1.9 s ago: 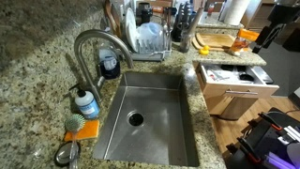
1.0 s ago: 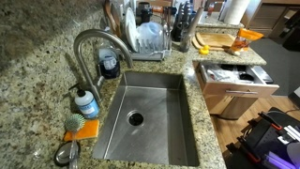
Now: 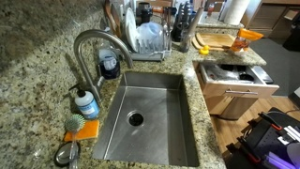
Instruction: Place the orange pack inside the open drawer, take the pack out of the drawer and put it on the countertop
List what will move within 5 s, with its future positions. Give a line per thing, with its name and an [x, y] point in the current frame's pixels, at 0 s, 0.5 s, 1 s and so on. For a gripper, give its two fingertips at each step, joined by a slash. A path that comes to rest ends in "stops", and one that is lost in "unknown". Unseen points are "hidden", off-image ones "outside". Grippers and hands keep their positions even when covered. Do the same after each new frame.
gripper: outside/[293, 32] outside/[295, 34] outside/[292, 33] outside/[295, 29] [291, 20]/[289, 28] [278, 21]/[281, 28] [270, 25]/[271, 31] [266, 24]/[265, 29] [253, 30]/[255, 35] [251, 32]/[253, 37] [249, 39]/[249, 41]

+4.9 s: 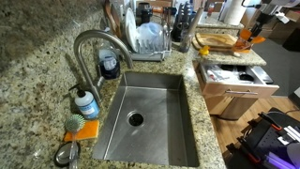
orange snack pack: [245, 42] [245, 40] [244, 39] [241, 41] [241, 45] [240, 50] [239, 54] [239, 57] [242, 62] [243, 65] [243, 69]
gripper: [249, 39]/[249, 41] [252, 36]/[252, 36] [250, 31]/[250, 31] [249, 34]/[249, 34] [248, 38]/[248, 38] [245, 42]/[245, 42] [246, 47]/[246, 47] [246, 49]/[246, 49] [248, 55]/[248, 55] [248, 59]/[248, 59] [247, 59]/[246, 60]

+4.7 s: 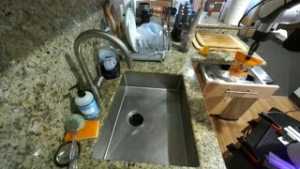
orange snack pack: [242, 66] [243, 71] [244, 76] stops
gripper: [247, 59]/[247, 60] [248, 58]/[246, 60] [256, 46]/[252, 51] [296, 12]/[291, 17] [292, 14]/[288, 19] [251, 35]/[252, 39] [248, 45]/[251, 47] [247, 51]/[245, 55] [251, 62]/[246, 69] [252, 66]/[247, 73] [264, 68]/[258, 78]

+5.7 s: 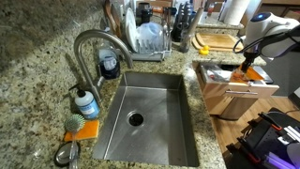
orange snack pack: [244, 76] [244, 76] [245, 76] [256, 73] [275, 59] [287, 49] [286, 39] [285, 33] [273, 32] [266, 34] [262, 37]
gripper: [252, 63]/[245, 72] [247, 64]/[242, 72] [243, 69]/[241, 72] [251, 69]/[251, 69] [281, 51]/[281, 52] [292, 43]/[292, 43] [293, 30]/[293, 30] [292, 23]/[292, 23] [271, 27]/[271, 27] [265, 29]/[265, 29] [258, 34]/[258, 34]

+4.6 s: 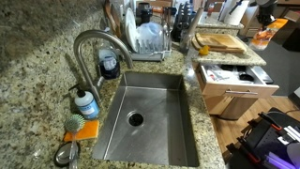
orange snack pack: [266, 34] [261, 37] [259, 39] [257, 41] [255, 43] [253, 45] [255, 44] [255, 44] [255, 45] stops
gripper: [264, 30]/[264, 30] [258, 34]/[258, 34] [255, 36]/[255, 36] [254, 38]/[254, 38] [253, 39]/[253, 39] [250, 42]/[250, 42] [253, 41]/[253, 41] [252, 40]/[252, 40] [253, 41]/[253, 41] stops

